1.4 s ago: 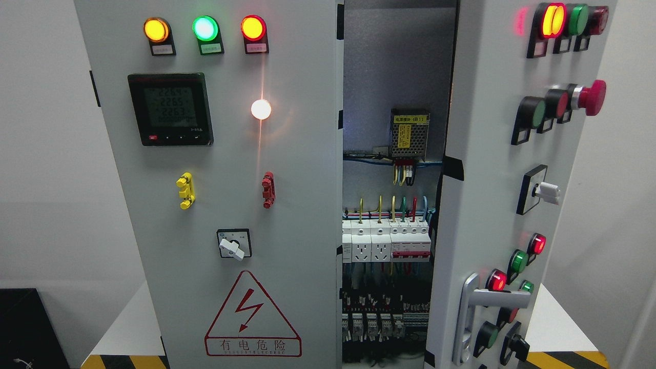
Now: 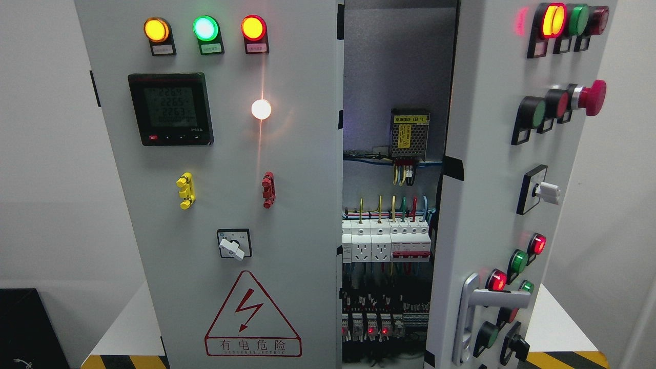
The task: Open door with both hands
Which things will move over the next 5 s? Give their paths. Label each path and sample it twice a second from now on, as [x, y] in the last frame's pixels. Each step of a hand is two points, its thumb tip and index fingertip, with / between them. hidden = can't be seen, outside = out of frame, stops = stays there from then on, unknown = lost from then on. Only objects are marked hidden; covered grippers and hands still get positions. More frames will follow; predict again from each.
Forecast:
left robot hand: outside outside outside outside outside [265, 316]/[325, 291] [276, 258]/[348, 243] [298, 196]/[381, 196] [329, 168]/[411, 179] [365, 158]/[436, 174] [400, 149]/[462, 170]

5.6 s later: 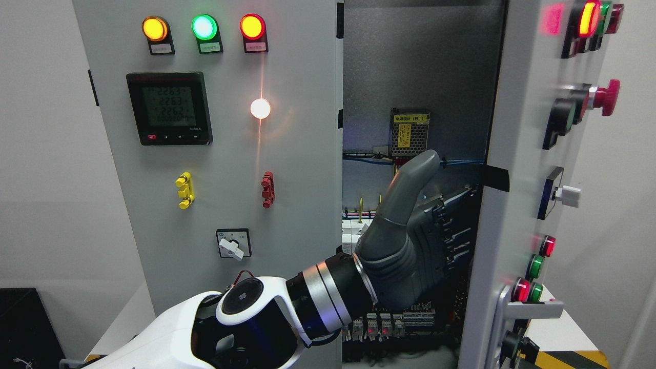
grey cabinet door with handle and buttons: [535, 183] [563, 184] [594, 186] [605, 187] [609, 189] stops
left robot hand: [434, 155]/[501, 179] [468, 166]/[548, 192] [505, 178]/[590, 208] [561, 186]/[637, 220] [616, 190]/[655, 225] [655, 193]/[655, 232] outside outside outside outside [601, 218]/[637, 253]

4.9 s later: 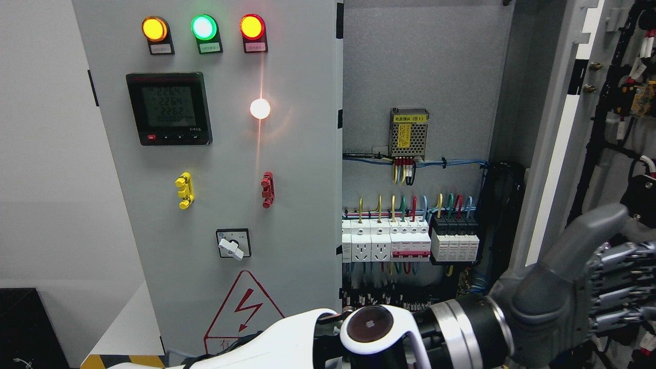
left robot hand: [622, 211]/[655, 248] [504, 247]/[553, 274] [385, 282]/[450, 300] outside outside outside outside outside outside outside outside

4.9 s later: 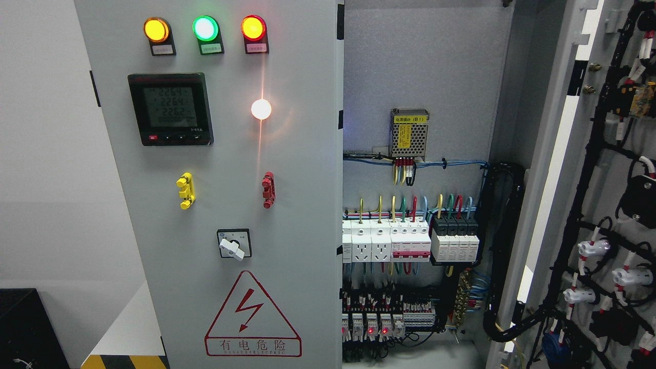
right robot hand: outside outside outside outside outside outside outside outside [420, 363]/[390, 322] [407, 325]/[379, 279] [398, 276]/[375, 241]

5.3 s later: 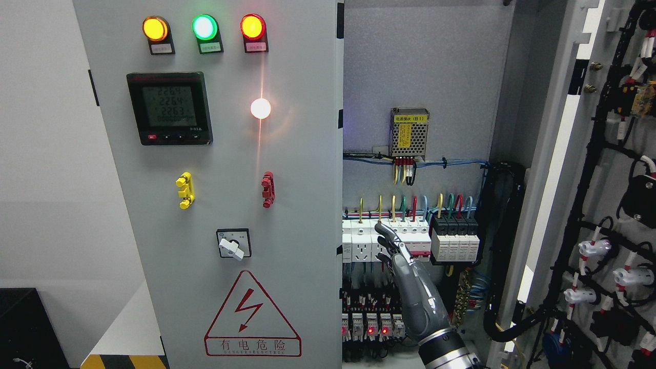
right robot hand: [397, 256]/[376, 225] [393, 238]/[373, 213] [392, 223]/[370, 206] [393, 213]/[370, 197] [385, 211]/[358, 200] [384, 207]/[354, 198] [382, 204]/[350, 196] [381, 202]/[346, 196] [380, 203]/[342, 198] [378, 204]/[338, 199] [376, 203]/[335, 201]

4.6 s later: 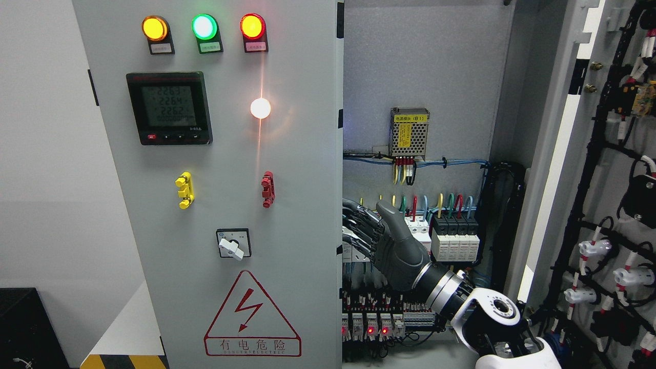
right robot hand: [378, 204]/[337, 200] [376, 203]/[334, 201] [374, 202]/[332, 201] [373, 200]/[330, 201] [371, 200]/[328, 202] [370, 201]/[327, 204] [371, 201]/[327, 205] [371, 200]/[327, 203] [372, 197]/[327, 200] [372, 196]/[327, 198] [364, 202]/[322, 206]

